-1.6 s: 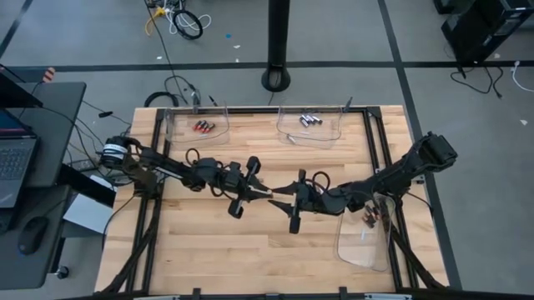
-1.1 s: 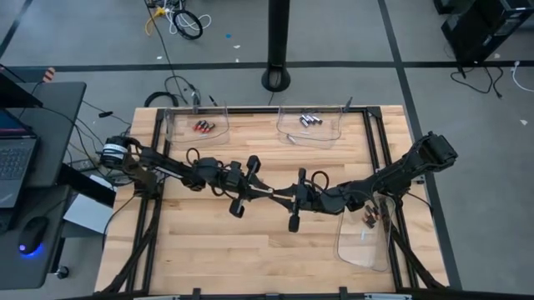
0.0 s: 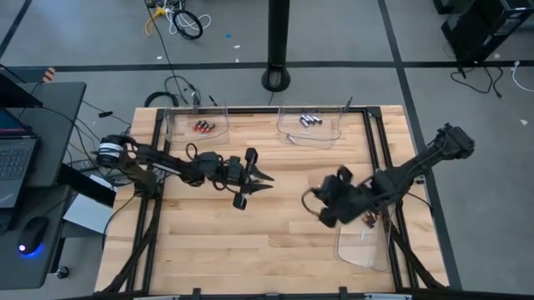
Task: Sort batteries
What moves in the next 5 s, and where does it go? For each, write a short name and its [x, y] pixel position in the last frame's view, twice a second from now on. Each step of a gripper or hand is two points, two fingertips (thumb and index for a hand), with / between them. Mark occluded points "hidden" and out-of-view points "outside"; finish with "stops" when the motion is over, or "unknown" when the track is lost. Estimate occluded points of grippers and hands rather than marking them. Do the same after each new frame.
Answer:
robot's left gripper: [274, 180]/[272, 186] [270, 179]/[268, 185] [269, 178]/[268, 184] [269, 177]/[268, 183] [270, 177]/[268, 183] [270, 177]/[268, 183] [270, 176]/[269, 182] [270, 175]/[269, 181] [263, 175]/[263, 175] [242, 174]/[242, 174] [239, 174]/[239, 174]
robot's right gripper: [314, 194]/[315, 192] [360, 230]/[362, 228] [359, 222]/[361, 221] [350, 216]/[351, 214] [354, 231]/[355, 227] [375, 231]/[375, 228] [380, 234]/[381, 229] [348, 228]/[350, 224] [325, 202]/[326, 201] [269, 187]/[270, 182] [261, 183]/[262, 174]

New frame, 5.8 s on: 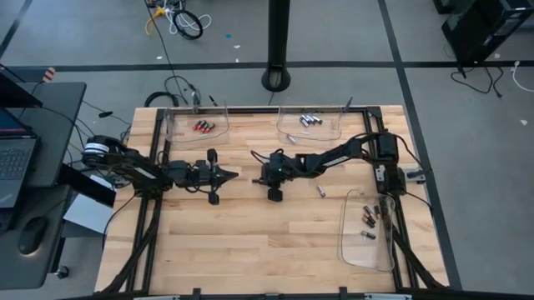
black and copper battery: [258, 181] [275, 202] [332, 227] hidden hidden hidden hidden hidden [356, 224] stops
robot's right gripper: [260, 184]/[260, 182] [271, 199]/[271, 196] [335, 236]/[336, 233] [370, 239]/[372, 236] [390, 237]/[392, 234] [366, 234]/[368, 232] [358, 226]/[360, 224] [363, 228]/[369, 222] [344, 192]/[351, 187] [323, 183]/[328, 178] [320, 187]/[326, 182]

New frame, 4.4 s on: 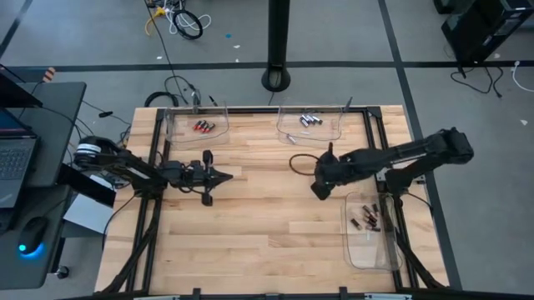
robot's left gripper: [234, 177]/[234, 177] [232, 177]/[232, 178] [230, 173]/[230, 173] [222, 169]/[222, 170] [216, 170]/[216, 170] [213, 171]/[213, 171] [213, 171]/[213, 171] [214, 171]/[214, 171] [214, 170]/[214, 170] [213, 169]/[213, 169] [208, 166]/[208, 166]
robot's right gripper: [323, 181]/[328, 176] [319, 187]/[325, 182] [319, 187]/[324, 183] [319, 190]/[325, 185] [320, 189]/[322, 187] [314, 186]/[314, 186] [329, 197]/[336, 194] [327, 195]/[332, 193] [321, 191]/[323, 189] [302, 154]/[304, 152] [309, 126]/[311, 124]

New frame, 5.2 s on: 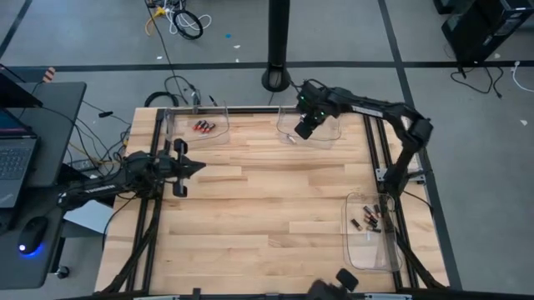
black and copper battery: [356, 224] [356, 224] [356, 224] [356, 224] [356, 224] [356, 224] [356, 224] [357, 225] [362, 214] [360, 216] [358, 216]
robot's left gripper: [206, 165]/[206, 165] [206, 166]/[206, 166] [207, 165]/[207, 165] [207, 164]/[207, 164] [207, 164]/[207, 164] [208, 163]/[208, 163] [208, 160]/[208, 160] [207, 155]/[207, 155] stops
robot's right gripper: [308, 125]/[309, 123] [305, 129]/[307, 127] [305, 130]/[308, 127] [309, 127]/[310, 126] [294, 156]/[294, 156] [306, 174]/[306, 174] [316, 169]/[316, 169] [323, 172]/[323, 172] [328, 164]/[328, 164] stops

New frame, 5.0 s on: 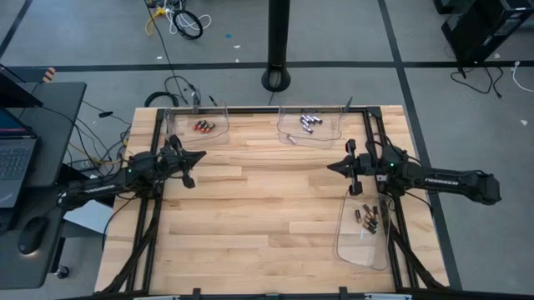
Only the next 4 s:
human hand: outside outside outside outside outside [42, 258]/[18, 238] [42, 254]/[21, 234] [42, 246]/[27, 226] [43, 242]/[30, 222]
robot's right gripper: [327, 166]/[327, 166] [333, 156]/[333, 156] stops

